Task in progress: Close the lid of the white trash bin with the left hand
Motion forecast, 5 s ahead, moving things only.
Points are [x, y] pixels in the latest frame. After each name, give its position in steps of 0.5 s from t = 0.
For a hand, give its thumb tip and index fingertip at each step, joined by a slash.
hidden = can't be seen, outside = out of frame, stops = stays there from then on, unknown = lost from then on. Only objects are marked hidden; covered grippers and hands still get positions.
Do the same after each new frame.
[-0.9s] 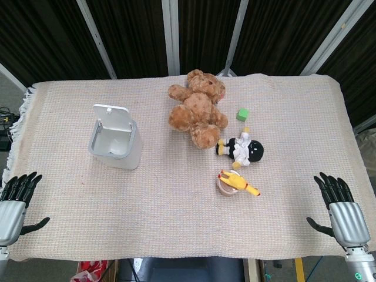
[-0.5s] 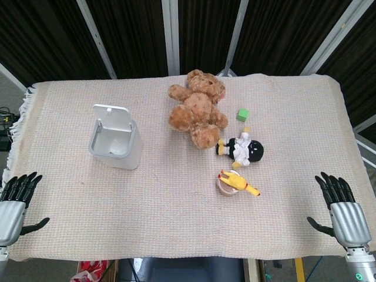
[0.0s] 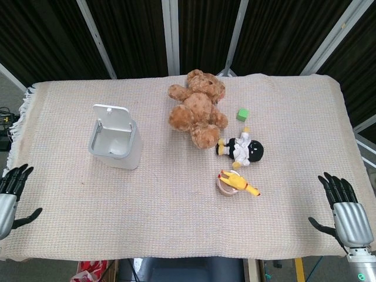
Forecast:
white trash bin lid: [113, 118] [113, 118] [113, 118] [113, 118] [114, 119] [114, 125] [114, 133] [112, 136] stops
left robot hand: [42, 209]/[33, 167] [46, 160]/[42, 124] [77, 129]/[82, 99] [100, 117]/[107, 96] [105, 118]/[113, 106] [101, 131]/[110, 122] [101, 144]/[110, 135] [102, 151]/[111, 142] [102, 152]/[111, 144] [103, 147]/[112, 137] [92, 171]/[91, 123]

